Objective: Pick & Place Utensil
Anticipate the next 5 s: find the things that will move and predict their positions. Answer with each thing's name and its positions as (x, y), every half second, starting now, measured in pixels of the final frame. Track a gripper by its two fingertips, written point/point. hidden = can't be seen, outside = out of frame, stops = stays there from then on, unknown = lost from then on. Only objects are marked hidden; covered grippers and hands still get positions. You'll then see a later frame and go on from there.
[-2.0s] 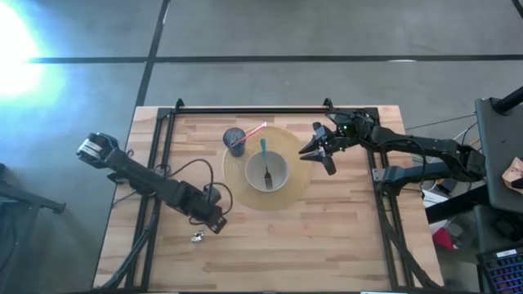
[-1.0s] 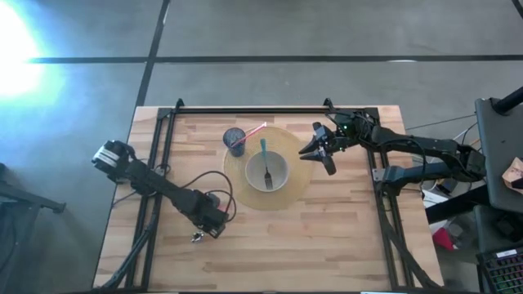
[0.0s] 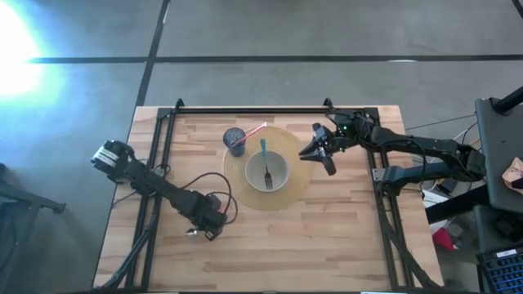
spoon with orange handle: (207, 220) (220, 213) (232, 206) (239, 193) (245, 181) (246, 172) (246, 167) stops
robot's left gripper: (207, 224)/(207, 224) (217, 217)/(217, 217) (236, 208)/(236, 208) (251, 199)/(251, 199) (255, 177)/(255, 178) (252, 164)/(253, 164) stops
robot's right gripper: (300, 158)/(299, 155) (300, 169)/(298, 166) (303, 189)/(301, 185) (304, 199)/(301, 195) (292, 179)/(291, 170) (282, 168)/(281, 154) (266, 167)/(267, 153) (257, 161)/(260, 148) (258, 157)/(260, 145) (252, 156)/(254, 149) (253, 153)/(253, 153)

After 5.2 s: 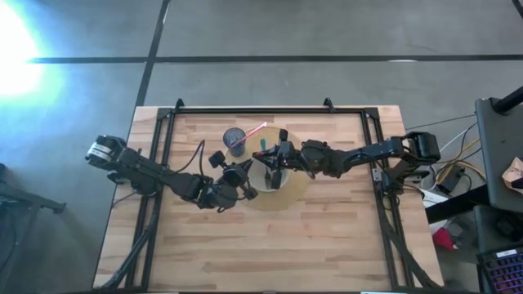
spoon with orange handle: (244, 167) (249, 166) (266, 159) (286, 143) (288, 146) (283, 157) stops
robot's right gripper: (253, 153)/(253, 153) (254, 156)/(254, 156) (267, 153)/(267, 153) (285, 139)/(285, 139) (287, 138)/(287, 138) (281, 147)/(281, 147) (277, 150)/(277, 150) (275, 150)/(275, 150) (278, 144)/(278, 144) stops

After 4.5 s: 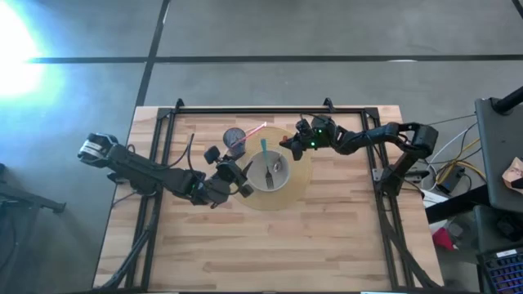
spoon with orange handle: (280, 155) (281, 158) (280, 161) (276, 164) (272, 166) stops
robot's left gripper: (245, 153)/(252, 160) (245, 153)/(252, 160) (245, 153)/(252, 160) (245, 153)/(252, 160) (244, 154)/(250, 162) (232, 158)/(232, 159) (222, 164)/(222, 164) (215, 171)/(215, 171) (211, 175)/(211, 175) stops
robot's right gripper: (279, 144)/(279, 144) (279, 147)/(279, 147) (280, 150)/(280, 149) (279, 150)/(281, 147) (280, 151)/(280, 148) (284, 161)/(283, 158) (299, 171)/(298, 168) (317, 169)/(317, 169) (325, 157)/(325, 157) (325, 162)/(325, 162) (330, 171)/(330, 171)

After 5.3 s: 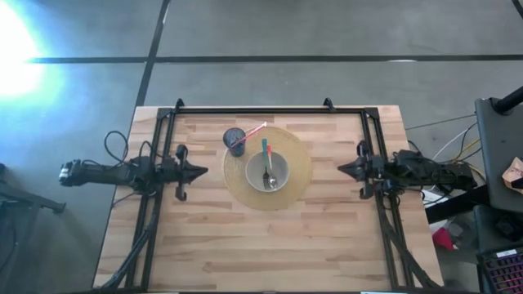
robot's right gripper: (337, 169)/(337, 169) (333, 169)/(333, 169) (331, 178)/(331, 178) stops

